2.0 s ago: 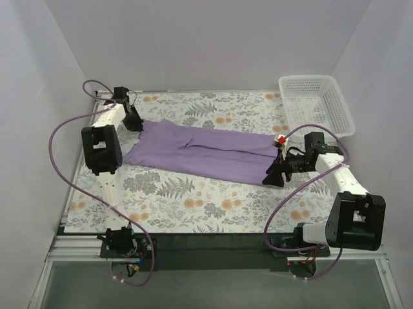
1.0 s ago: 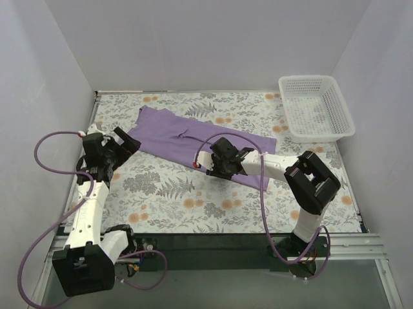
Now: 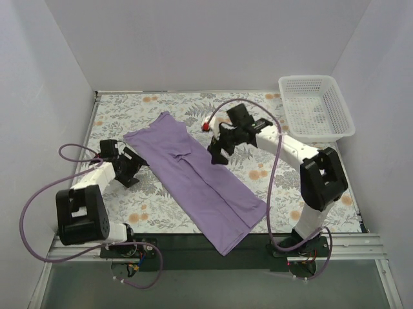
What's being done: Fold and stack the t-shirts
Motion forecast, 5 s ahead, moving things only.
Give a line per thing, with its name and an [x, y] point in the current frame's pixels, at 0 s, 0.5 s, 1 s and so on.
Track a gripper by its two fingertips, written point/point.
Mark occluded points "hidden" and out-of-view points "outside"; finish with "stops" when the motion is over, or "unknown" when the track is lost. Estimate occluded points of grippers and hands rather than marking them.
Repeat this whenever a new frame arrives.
purple t-shirt: [194, 179] [195, 179] [202, 175] [208, 172] [214, 169] stops
robot's left gripper: [138, 180]/[148, 165] [139, 175]/[150, 162] [137, 175]/[149, 162] [140, 177]/[151, 165] [143, 168]/[153, 157] [143, 171]/[154, 160] stops
robot's right gripper: [211, 164]/[215, 147] [192, 141]/[201, 137] [195, 142]/[195, 142] [217, 133]/[217, 133] [220, 115]/[226, 115] [216, 115]/[221, 117] [218, 116]/[218, 117] [218, 116]/[218, 116] [216, 115]/[216, 115] [215, 108]/[215, 108] [198, 117]/[198, 117]

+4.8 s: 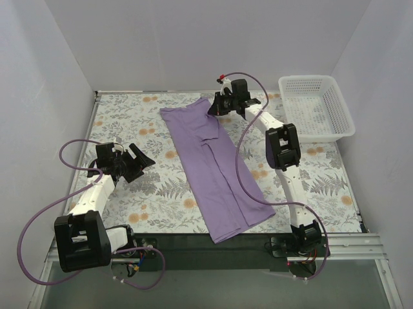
purple t-shirt: [214, 169] [214, 169] [214, 169] [214, 169] [214, 169] [214, 169] [214, 169] [212, 168] [209, 164] [206, 154] [204, 148]
robot's left gripper: [144, 172]/[154, 162] [144, 172]/[155, 162] [164, 174]/[175, 167] [222, 228]/[230, 241] [217, 228]/[224, 241] [218, 229]/[224, 243] [224, 231]/[225, 234] [218, 233]/[219, 234] [216, 233]/[217, 235] [204, 185]/[205, 186] [187, 162]/[188, 163]
robot's right gripper: [208, 113]/[208, 113] [185, 128]/[189, 123] [224, 139]/[226, 121] [267, 206]/[259, 187] [268, 212]/[260, 193] [269, 215]/[261, 197] [271, 220]/[263, 204] [268, 224]/[262, 215] [261, 219]/[261, 219] [237, 161]/[237, 161] [227, 144]/[227, 144]

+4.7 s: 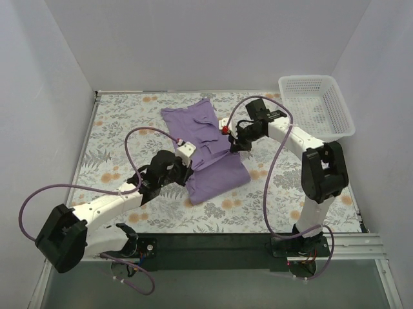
purple t-shirt: [205, 150] [204, 146] [203, 144] [202, 143] [201, 142] [201, 142] [211, 162] [215, 177] [211, 156] [209, 150] [205, 140]
robot's left gripper: [192, 171]/[193, 172] [187, 159]/[188, 160] [180, 146]/[188, 150] [188, 158]/[197, 173] [197, 187]/[201, 201] [199, 185]/[200, 187] [212, 219]/[212, 220] [209, 213]/[209, 215] [186, 148]/[187, 149] [182, 137]/[183, 138] [175, 128]/[177, 129]
robot's right gripper: [230, 151]/[230, 151] [227, 141]/[227, 141] [222, 138]/[226, 129] [245, 160]/[243, 140] [241, 178]/[234, 164] [237, 169]/[237, 169] [254, 200]/[254, 200] [251, 191]/[251, 191] [218, 130]/[218, 130] [216, 129]/[216, 129] [211, 110]/[211, 110]

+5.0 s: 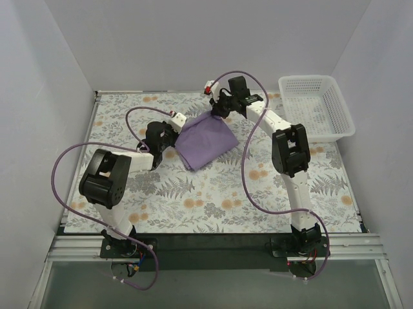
purple t-shirt: [205, 140] [201, 137] [198, 135] [197, 135] [197, 135] [145, 132] [135, 131] [132, 127] stops
robot's left gripper: [176, 129]/[177, 130] [170, 128]/[171, 128] [149, 119]/[166, 113] [169, 155]/[178, 143] [173, 145]/[174, 144] [112, 140]/[115, 136] [119, 121]/[125, 117] [166, 137]/[177, 138] [163, 134]/[174, 136] [158, 125]/[171, 126] [165, 135]/[167, 135]
robot's right gripper: [212, 113]/[212, 113] [203, 116]/[209, 108] [218, 117]/[224, 102] [244, 175]/[246, 161] [252, 169]/[255, 154] [253, 167]/[256, 152] [253, 167]/[256, 152] [253, 168]/[256, 153] [253, 169]/[256, 154] [253, 171]/[256, 157] [254, 173]/[256, 159]

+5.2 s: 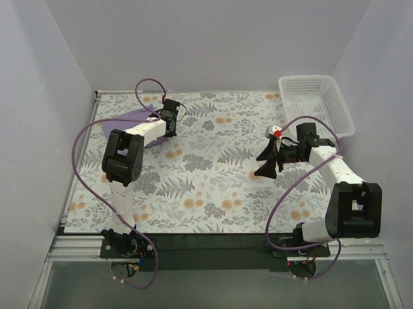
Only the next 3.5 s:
purple t-shirt: [132, 127] [135, 132] [139, 138] stops
robot's left gripper: [165, 135]/[166, 135] [157, 156]/[161, 156] [152, 125]/[153, 124] [163, 130]/[164, 129] [162, 121]/[163, 120] [138, 117]/[155, 110] [141, 152]/[159, 151] [141, 154]/[160, 153]
robot's right gripper: [254, 173]/[256, 159] [254, 174]/[257, 161] [257, 175]/[260, 162] [257, 176]/[260, 162] [257, 177]/[260, 164] [264, 177]/[273, 160] [295, 146]/[320, 142] [304, 148]/[330, 148]

